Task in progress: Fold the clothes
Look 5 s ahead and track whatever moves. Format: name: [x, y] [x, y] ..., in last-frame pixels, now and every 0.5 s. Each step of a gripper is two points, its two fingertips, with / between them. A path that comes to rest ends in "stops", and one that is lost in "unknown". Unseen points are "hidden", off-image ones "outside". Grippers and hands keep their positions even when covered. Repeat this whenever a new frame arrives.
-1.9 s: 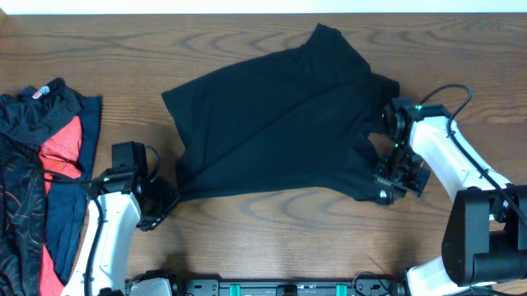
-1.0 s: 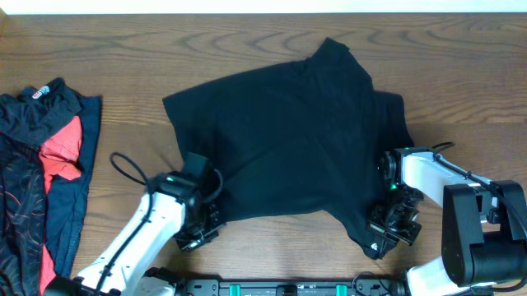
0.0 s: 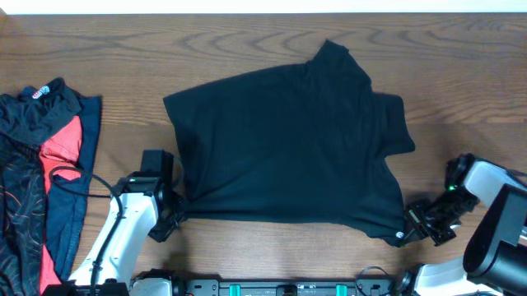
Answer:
robot's left gripper: [170, 219]/[171, 218] [182, 244]/[183, 243] [181, 249]/[196, 230] [182, 252]/[206, 220] [197, 237]/[198, 236] [199, 226]/[201, 224] [198, 180]/[204, 172] [182, 131]/[206, 116] [163, 110]/[194, 95] [153, 105]/[181, 88] [177, 101]/[183, 97]
robot's right gripper: [407, 241]/[407, 241] [416, 245]/[416, 245] [413, 236]/[437, 272] [414, 223]/[440, 258] [426, 208]/[451, 244] [417, 201]/[446, 234] [401, 151]/[439, 175] [371, 116]/[416, 120] [373, 129]/[419, 130] [373, 133]/[419, 134] [374, 138]/[420, 138]

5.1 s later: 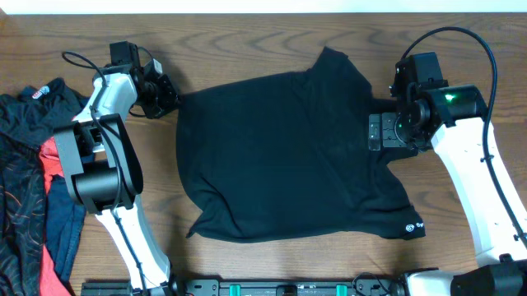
robot's right gripper: [374, 138]/[420, 138] [373, 135]/[418, 136] [369, 131]/[405, 131] [364, 85]/[395, 86] [350, 118]/[373, 120] [332, 77]/[356, 73] [322, 50]/[345, 41] [323, 66]/[336, 61] [330, 64]/[330, 64] [345, 58]/[345, 58] [355, 74]/[355, 74]

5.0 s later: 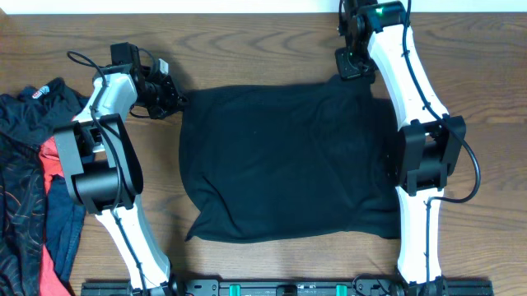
black t-shirt: [294, 160] [294, 161] [294, 164] [294, 167] [296, 160] [300, 145] [302, 136] [304, 143] [307, 157] [307, 161] [307, 162]
robot's left gripper: [188, 99]/[188, 99] [191, 93]/[192, 93] [197, 106]/[198, 106] [191, 122]/[192, 122] [187, 91]/[187, 91] [185, 77]/[186, 77] [180, 67]/[180, 67] [174, 70]/[175, 69] [176, 105]/[177, 105] [185, 133]/[185, 133] [185, 136]/[186, 136]
robot's right gripper: [355, 74]/[355, 74] [351, 87]/[351, 87] [355, 102]/[355, 102] [356, 103]/[356, 103] [359, 64]/[359, 64] [376, 41]/[376, 41] [385, 33]/[385, 33] [397, 53]/[397, 53] [387, 106]/[387, 106] [370, 136]/[370, 136] [369, 137]/[369, 137]

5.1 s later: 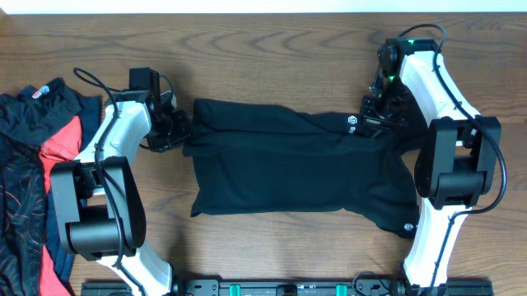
black t-shirt: [307, 162] [307, 162] [307, 162] [315, 161] [327, 160] stops
robot's left gripper: [186, 136]/[186, 136] [185, 130]/[186, 130] [186, 105]/[187, 105] [213, 124]/[214, 124] [198, 119]/[199, 119] [201, 136]/[202, 136] [211, 148]/[212, 148] [200, 142]/[215, 140] [208, 110]/[209, 110] [193, 111]/[203, 110] [200, 140]/[207, 139]
robot's right gripper: [369, 139]/[369, 139] [370, 140]/[370, 140] [369, 136]/[369, 136] [379, 132]/[379, 132] [406, 124]/[406, 124] [404, 127]/[404, 127] [404, 140]/[404, 140] [387, 118]/[421, 133] [402, 92]/[437, 108] [403, 72]/[445, 86] [385, 113]/[431, 124]

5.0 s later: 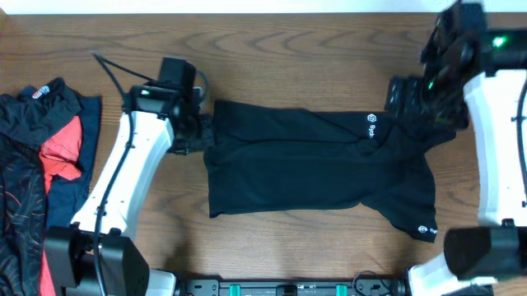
robot's left gripper: [200, 140]/[207, 139] [229, 184]/[240, 185] [218, 206]/[238, 208] [216, 210]/[242, 212] [215, 207]/[248, 205] [222, 210]/[255, 204] [230, 214]/[256, 204] [230, 214]/[254, 203] [240, 209]/[241, 209] [219, 212]/[242, 199] [210, 213]/[234, 199]
robot's right gripper: [385, 113]/[431, 124] [376, 182]/[420, 195] [362, 213]/[402, 227] [372, 226]/[408, 254] [384, 210]/[411, 245] [380, 209]/[406, 242] [381, 208]/[399, 231] [384, 209]/[384, 210] stops

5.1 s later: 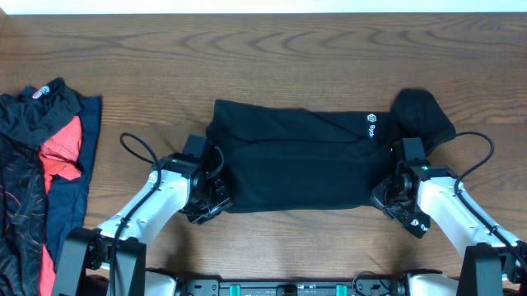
black t-shirt: [328, 160] [328, 160] [328, 158] [328, 152] [329, 146] [330, 138] [331, 133] [331, 130] [331, 127] [330, 123] [329, 118]
robot's left gripper: [215, 210]/[229, 202] [223, 201]/[224, 201] [223, 200]/[224, 200] [225, 186]/[225, 185] [225, 163]/[225, 163] [224, 142]/[225, 141] [226, 132]/[226, 132] [221, 120]/[222, 120] [224, 122]/[225, 122] stops
robot's right gripper: [384, 209]/[384, 209] [384, 210]/[384, 210] [391, 207]/[391, 207] [399, 182]/[399, 182] [405, 171]/[405, 171] [408, 150]/[408, 150] [401, 133]/[401, 133] [392, 122]/[392, 122] [390, 113]/[390, 113] [385, 107]/[385, 107] [384, 75]/[393, 77]

